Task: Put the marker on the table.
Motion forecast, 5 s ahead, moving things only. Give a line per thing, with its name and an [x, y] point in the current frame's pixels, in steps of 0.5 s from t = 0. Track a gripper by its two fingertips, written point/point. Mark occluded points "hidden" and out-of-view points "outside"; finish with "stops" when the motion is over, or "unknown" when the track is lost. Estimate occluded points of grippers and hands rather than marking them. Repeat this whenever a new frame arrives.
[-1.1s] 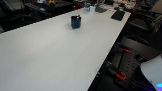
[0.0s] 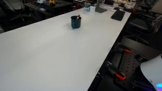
gripper: outside outside outside outside [94, 3]/[83, 3] [93, 5]/[82, 5] [87, 5]/[77, 5] [78, 10]/[69, 8] [79, 15]/[71, 14] [78, 16]/[72, 15] [79, 16]/[72, 16]

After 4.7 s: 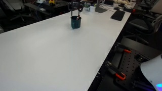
white marker with orange-brown cap: [76, 20] [76, 20] [76, 20] [76, 20] [76, 15] [72, 9] [66, 10] [65, 17] [71, 24] [74, 27] [74, 28]
gripper: [79, 16]/[72, 15] [79, 18]/[73, 17] [78, 19]/[74, 19] [77, 19]/[75, 19] [77, 15]/[75, 15] [74, 7]/[72, 7] [66, 8]/[64, 8] [66, 16]/[64, 16] [72, 24]/[70, 24] [74, 26]/[74, 27] [74, 26]/[73, 28]

